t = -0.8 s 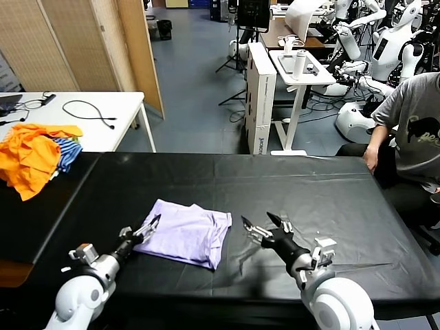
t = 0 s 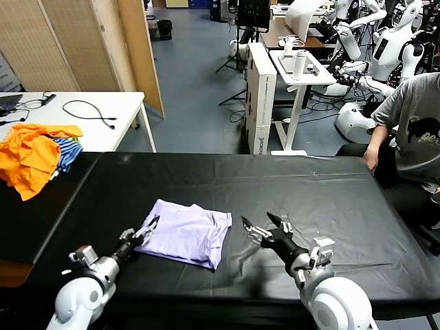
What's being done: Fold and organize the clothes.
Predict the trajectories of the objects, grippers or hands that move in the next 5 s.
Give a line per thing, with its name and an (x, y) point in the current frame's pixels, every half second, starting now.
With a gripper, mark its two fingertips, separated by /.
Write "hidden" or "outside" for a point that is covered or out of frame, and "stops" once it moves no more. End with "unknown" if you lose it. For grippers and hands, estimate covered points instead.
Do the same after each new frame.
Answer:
folded purple shirt: (186, 233) (180, 233) (140, 229) (82, 222) (116, 227) (155, 238) (159, 241) (160, 241) (171, 239) (188, 236) (195, 234)
robot's left gripper: (145, 219)/(162, 216) (152, 217)/(154, 217) (110, 212)/(113, 211) (34, 192)/(39, 192) (136, 214)/(140, 214) (188, 222)/(202, 225) (157, 200)/(187, 208) (144, 199)/(175, 205) (137, 198)/(168, 204) (131, 198)/(162, 202) (126, 209)/(157, 209)
robot's right gripper: (267, 211)/(241, 214) (266, 211)/(240, 214) (266, 216)/(240, 219) (262, 219)/(237, 222) (269, 220)/(244, 223) (262, 224)/(237, 228) (238, 229)/(214, 233) (216, 242)/(192, 246) (203, 241)/(198, 241) (232, 223)/(230, 223) (272, 217)/(248, 221)

